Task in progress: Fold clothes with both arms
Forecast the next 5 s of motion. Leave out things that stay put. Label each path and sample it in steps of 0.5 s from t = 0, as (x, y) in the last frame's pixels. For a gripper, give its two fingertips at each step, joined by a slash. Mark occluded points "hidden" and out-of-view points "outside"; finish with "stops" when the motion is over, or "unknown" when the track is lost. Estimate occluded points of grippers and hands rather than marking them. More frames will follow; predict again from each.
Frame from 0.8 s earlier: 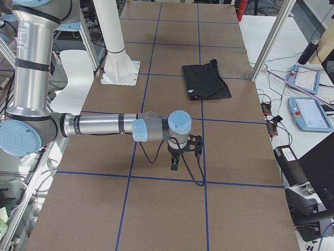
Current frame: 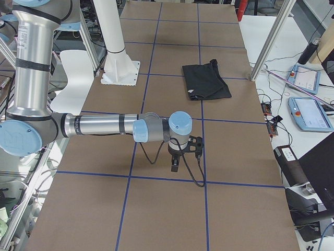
robot's right gripper: (176, 151)/(175, 168) (176, 153)/(174, 170) (177, 157)/(174, 174) (182, 159)/(179, 176) (185, 159)/(182, 176) (187, 158)/(185, 175) (186, 155)/(185, 172) (185, 154)/(184, 172) stops

